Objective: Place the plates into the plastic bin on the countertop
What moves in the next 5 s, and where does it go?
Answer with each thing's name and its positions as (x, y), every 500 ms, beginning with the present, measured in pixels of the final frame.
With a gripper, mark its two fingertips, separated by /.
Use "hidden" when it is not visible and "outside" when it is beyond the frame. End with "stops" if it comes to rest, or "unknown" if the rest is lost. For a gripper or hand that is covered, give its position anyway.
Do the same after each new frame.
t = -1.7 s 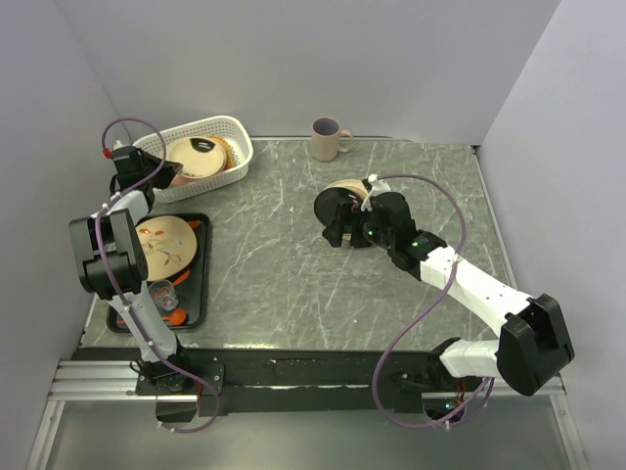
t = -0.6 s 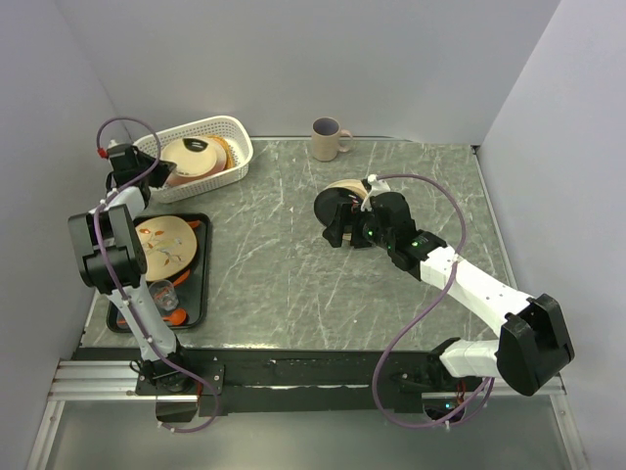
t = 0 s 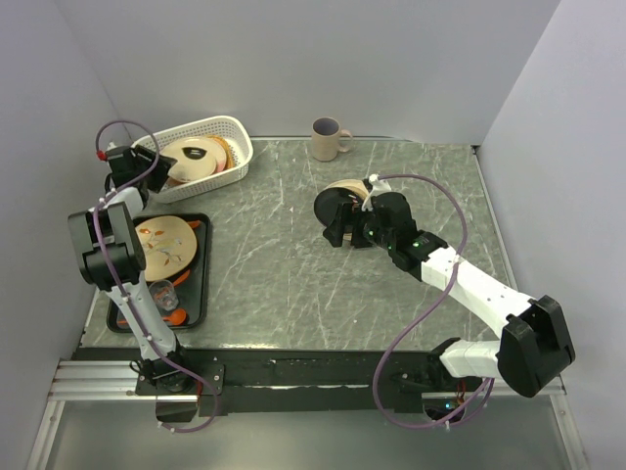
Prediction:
black plate: (339, 209) (339, 209) (339, 209) (339, 209) (340, 209) (340, 209) (341, 209) (341, 210) (338, 211) (323, 203) (302, 194)
robot's left gripper: (168, 176)/(175, 161) (160, 175)/(171, 152) (186, 169)/(199, 147) (236, 159)/(254, 143) (285, 180)/(301, 170) (310, 209)/(323, 203) (318, 214)/(321, 213) (321, 210)/(321, 210) (319, 211)/(319, 211) (306, 202)/(306, 202) (287, 197)/(287, 197)
robot's right gripper: (325, 232)/(353, 231) (326, 233)/(354, 231) (328, 236)/(357, 236) (331, 234)/(360, 235) (335, 234)/(364, 234) (336, 235)/(365, 236) (341, 239)/(369, 240) stops

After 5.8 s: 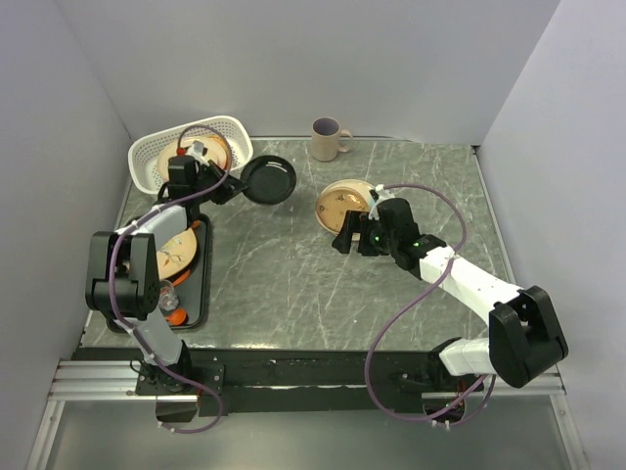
black plate: (268, 179) (245, 165) (226, 165) (210, 165) (193, 161) stops
robot's left gripper: (247, 185)/(247, 185) (224, 170)/(224, 170) (206, 175)/(206, 175) (192, 176)/(192, 176) (177, 174)/(177, 174) (172, 173)/(172, 173) (171, 175)/(171, 175) (171, 173)/(172, 172) (170, 173)/(180, 153) (151, 166)/(163, 142) (190, 171)/(206, 150)
robot's right gripper: (334, 243)/(361, 245) (334, 243)/(361, 245) (334, 243)/(361, 245) (335, 243)/(362, 244) (333, 239)/(361, 240) (334, 240)/(362, 241) (335, 240)/(362, 242) (336, 240)/(363, 242) (337, 238)/(365, 240) (339, 236)/(367, 238) (356, 227)/(383, 233)

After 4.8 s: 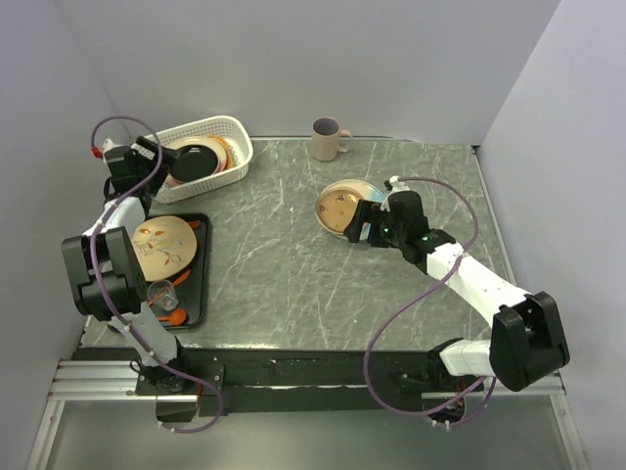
clear glass plate: (341, 210) (341, 210) (341, 208) (334, 206) (332, 215) (336, 217) (341, 217) (337, 216) (322, 208) (286, 183) (254, 171)
robot's left gripper: (164, 176)/(178, 152) (218, 170)/(236, 154) (259, 198)/(278, 185) (271, 202)/(290, 191) (286, 211)/(305, 201) (298, 212)/(312, 205) (316, 221)/(316, 221) (312, 221)/(312, 221) (298, 213)/(298, 213) (260, 190)/(260, 190) (232, 183)/(232, 183)
robot's right gripper: (346, 231)/(374, 235) (356, 225)/(382, 232) (360, 226)/(374, 232) (359, 223)/(361, 224) (361, 219)/(361, 219) (362, 219)/(362, 219) (363, 219)/(363, 219) (362, 219)/(364, 220) (355, 216)/(366, 223) (352, 213)/(367, 223) (351, 212)/(367, 223)

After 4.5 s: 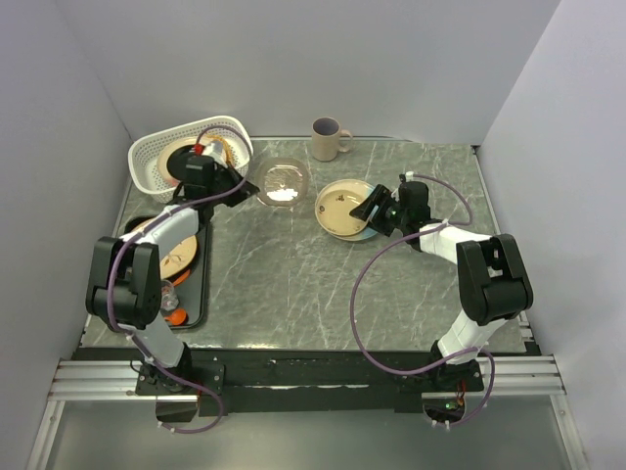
clear glass plate: (283, 181) (252, 170) (234, 169) (215, 169) (205, 163) (196, 157) (191, 152) (190, 155) stops
robot's left gripper: (258, 190)/(258, 190) (230, 183)/(230, 183) (205, 182)/(205, 182) (196, 185)/(196, 185) (186, 181)/(186, 181) (179, 173)/(179, 173) (174, 168)/(174, 168) (173, 170)/(173, 170) (173, 176)/(175, 173) (163, 183)/(176, 160) (195, 178)/(210, 157)

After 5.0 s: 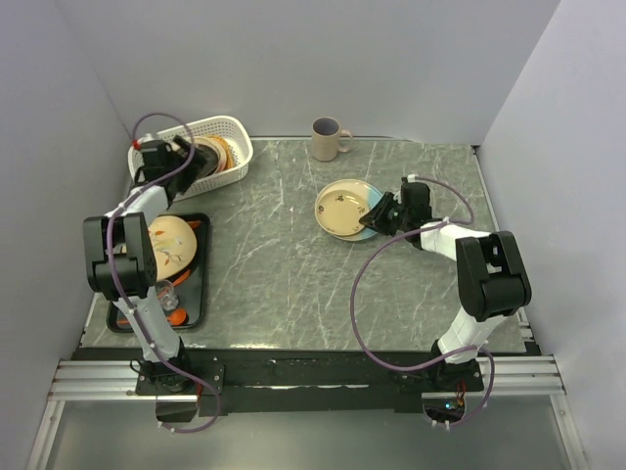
small beige floral plate: (342, 211) (340, 211) (338, 214) (338, 211) (334, 212) (332, 214) (327, 215) (309, 207) (281, 190) (252, 175) (231, 161)
robot's left gripper: (194, 178)/(209, 157) (241, 191)/(257, 175) (286, 203)/(302, 197) (303, 218)/(318, 214) (312, 213)/(313, 212) (312, 213)/(312, 213) (308, 216)/(308, 216) (295, 206)/(295, 206) (264, 188)/(264, 188) (231, 181)/(231, 181) (211, 169)/(211, 169)
robot's right gripper: (361, 220)/(365, 223) (363, 221)/(363, 221) (361, 223)/(361, 223) (361, 217)/(361, 217) (356, 220)/(356, 220) (352, 219)/(358, 223) (347, 216)/(363, 227) stops

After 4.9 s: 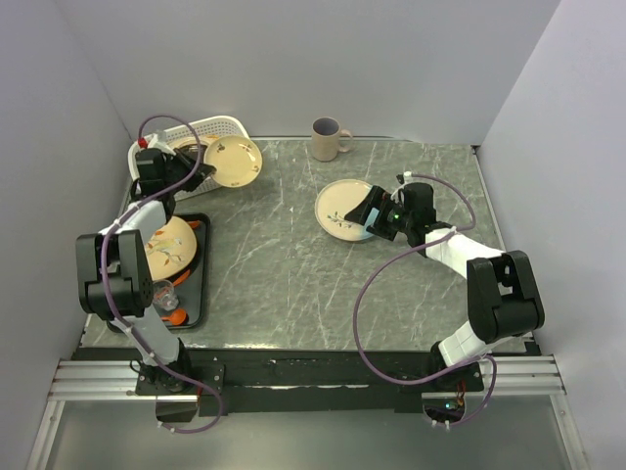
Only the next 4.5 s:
small beige floral plate: (233, 162) (216, 158) (207, 157) (198, 156) stops
robot's left gripper: (213, 168)/(213, 168) (199, 167)/(199, 167) (183, 164)/(183, 163) (176, 168)/(176, 168) (174, 163)/(174, 163) (175, 168)/(176, 168) (168, 174)/(179, 152) (161, 166)/(175, 142) (230, 159)/(249, 143) (260, 190)/(281, 177)
robot's right gripper: (347, 217)/(367, 228) (347, 217)/(367, 228) (348, 218)/(368, 230) (348, 219)/(368, 230) (348, 219)/(368, 230) (348, 220)/(369, 231) (348, 221)/(369, 232) (350, 221)/(372, 231) (359, 214)/(381, 225) (371, 226)/(393, 240)

